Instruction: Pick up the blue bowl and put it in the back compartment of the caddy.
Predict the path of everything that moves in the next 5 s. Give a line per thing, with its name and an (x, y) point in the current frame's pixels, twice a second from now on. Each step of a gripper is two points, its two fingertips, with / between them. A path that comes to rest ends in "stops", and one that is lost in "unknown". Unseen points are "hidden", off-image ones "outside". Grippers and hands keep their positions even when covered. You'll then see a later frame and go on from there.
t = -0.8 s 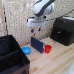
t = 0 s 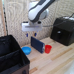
blue bowl: (26, 51) (26, 51) (26, 51) (26, 51) (26, 51) (24, 51) (24, 46) (23, 38) (19, 32) (15, 29) (10, 41)
gripper: (35, 36)/(28, 36) (34, 40)/(27, 40) (34, 47)/(27, 47) (34, 53)/(27, 53) (31, 54)/(27, 54) (29, 53)/(28, 53) (29, 46)/(29, 46) (30, 36)/(30, 36) (29, 28)/(28, 28) (20, 28)/(20, 28) (11, 33)/(10, 33)

